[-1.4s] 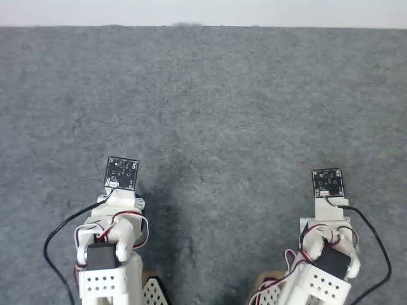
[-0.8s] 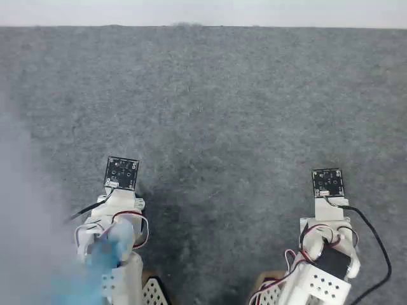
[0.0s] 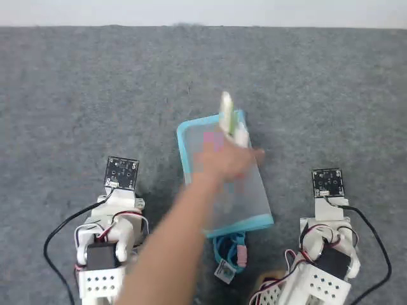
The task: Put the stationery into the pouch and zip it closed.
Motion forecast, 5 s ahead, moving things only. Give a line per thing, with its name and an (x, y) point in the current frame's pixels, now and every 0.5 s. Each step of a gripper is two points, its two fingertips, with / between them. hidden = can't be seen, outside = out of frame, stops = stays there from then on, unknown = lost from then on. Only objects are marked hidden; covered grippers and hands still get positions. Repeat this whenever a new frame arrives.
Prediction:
green and black marker: (232, 137) (244, 149) (255, 161) (267, 173) stops
light blue pen: (240, 146) (255, 154) (271, 163) (286, 171) (284, 168) stops
pink eraser: (213, 142) (242, 149) (271, 156) (300, 163) (300, 163) (300, 163) (300, 163) (300, 163) hidden (300, 163) hidden
cream and lilac pen: (225, 127) (255, 148) (286, 169) (316, 190) (313, 183) (312, 183) (312, 183) (312, 183) (312, 183) (312, 183) (317, 177)
green and white glue stick: (242, 141) (269, 164) (297, 188) (325, 211) (321, 210) (321, 210) (319, 210) (319, 210) (319, 210) (319, 210) hidden
right gripper: (314, 219)/(321, 219) (314, 219)/(321, 219) (314, 219)/(321, 219) (314, 219)/(321, 219) (289, 215)/(296, 213) (277, 216)/(284, 213) (297, 201)/(304, 197) (305, 197)/(317, 187) (306, 212)/(310, 194) (314, 217)/(317, 202) (323, 211)/(329, 199)

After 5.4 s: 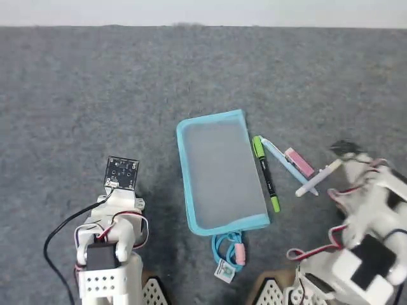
green and white glue stick: hidden hidden hidden hidden (307, 203) (295, 204) stops
right gripper: (359, 206)/(369, 200) outside outside (393, 194)/(404, 189) (314, 200)/(325, 194) (288, 203)/(300, 196) (281, 174)/(295, 166) (309, 169)/(323, 168) (344, 172)/(357, 176) (376, 174)/(391, 176) (353, 163)/(367, 170)

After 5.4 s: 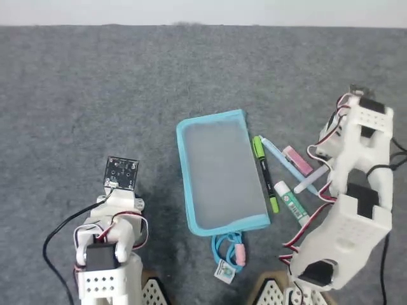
light blue pen: (289, 165) (289, 165) (289, 165) (289, 165) (289, 165) (289, 165) (289, 165) (289, 165) (307, 163) (357, 168) (393, 180)
cream and lilac pen: (322, 169) (348, 169) (375, 169) (397, 170) (405, 172) (406, 173) (406, 173) (406, 173) (406, 173) hidden hidden
right gripper: (326, 153)/(339, 165) (348, 161)/(358, 167) (372, 167)/(380, 169) (393, 172)/(400, 170) (400, 182)/(406, 177) (339, 179)/(350, 171) (283, 172)/(297, 162) (283, 169)/(294, 161) (305, 166)/(312, 161) (354, 170)/(361, 166) (389, 182)/(397, 178)

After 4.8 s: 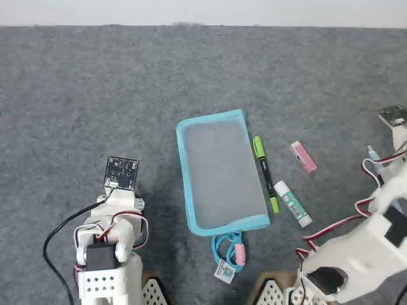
blue-edged mesh pouch: (222, 172) (222, 172) (222, 172) (222, 172) (220, 172) (214, 173) stops
green and black marker: (266, 174) (266, 174) (266, 174) (266, 174) (265, 174) (272, 172) (315, 157) (357, 176) (370, 187) stops
light blue pen: (388, 182) (398, 178) (387, 187) stops
right gripper: (384, 183)/(391, 179) (395, 181)/(404, 177) (375, 183)/(389, 176) (295, 179)/(310, 173) (259, 178)/(274, 172) (268, 175)/(277, 172) (313, 165)/(321, 161) (355, 181)/(362, 177) (366, 189)/(377, 183) (340, 178)/(355, 169) (302, 161)/(317, 152)

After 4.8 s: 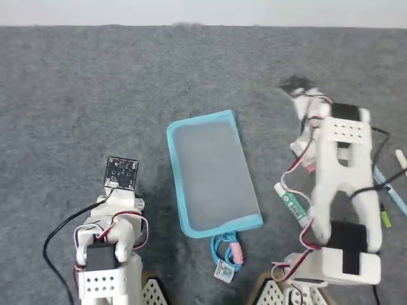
pink eraser: (303, 157) hidden hidden hidden hidden hidden hidden hidden (362, 200) stops
green and white glue stick: (293, 204) (293, 204) (293, 204) (293, 204) (293, 204) (293, 204) (293, 204) (293, 204) (293, 204) (293, 204) (309, 199)
right gripper: (305, 161)/(320, 152) (296, 162)/(312, 153) (318, 171)/(331, 165) (339, 180)/(350, 176) (353, 192)/(364, 189) (355, 199)/(369, 195) (342, 201)/(357, 195) (320, 205)/(335, 197) (299, 208)/(313, 198) (289, 206)/(303, 196) (304, 200)/(316, 194)

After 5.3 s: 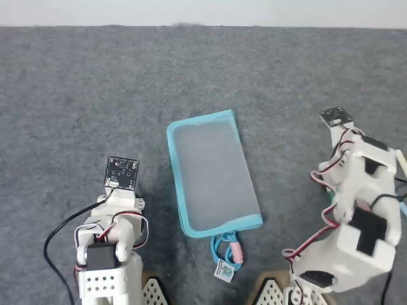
blue-edged mesh pouch: (214, 173) (214, 173) (214, 173) (214, 173) (212, 173) (207, 166) (201, 140) stops
green and white glue stick: (335, 192) (337, 188) (339, 184) stops
right gripper: (328, 191)/(341, 187) (319, 199)/(332, 192) (309, 206)/(323, 198) (296, 220)/(309, 209) (274, 229)/(284, 219) (251, 217)/(257, 208) (254, 170)/(263, 163) (241, 180)/(253, 173) (223, 217)/(234, 205) (230, 211)/(242, 201) (230, 209)/(240, 200)

